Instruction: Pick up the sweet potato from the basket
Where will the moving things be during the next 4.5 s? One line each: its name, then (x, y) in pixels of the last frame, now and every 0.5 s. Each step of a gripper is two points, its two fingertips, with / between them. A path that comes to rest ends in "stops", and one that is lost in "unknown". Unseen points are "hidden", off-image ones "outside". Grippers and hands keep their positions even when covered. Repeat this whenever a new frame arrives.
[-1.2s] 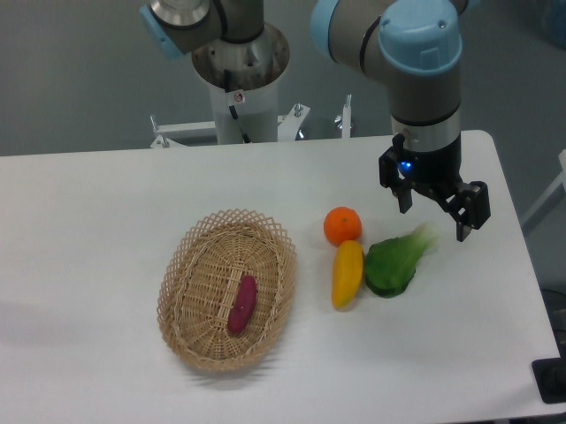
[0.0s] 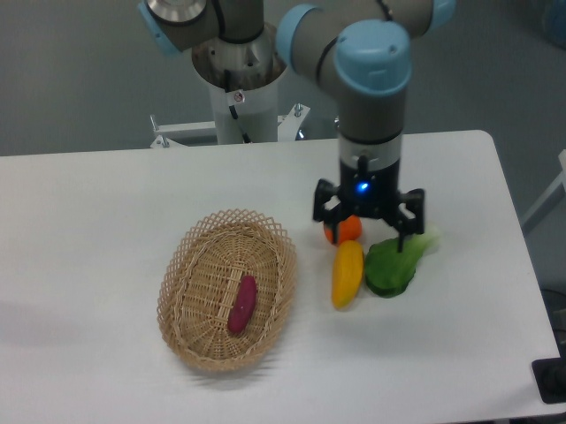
purple sweet potato: (242, 304) (242, 304) (242, 304) (242, 304) (241, 305) (237, 305) (242, 305) (288, 304) (375, 280) (430, 252)
gripper: (395, 245)/(336, 238) (325, 279)/(272, 271) (279, 302)/(232, 289) (257, 305)/(214, 289) (258, 310)/(215, 295) (247, 309)/(231, 303) (247, 308)/(236, 304) (295, 315)/(283, 310) (392, 284)/(378, 278) (450, 254)/(435, 248)

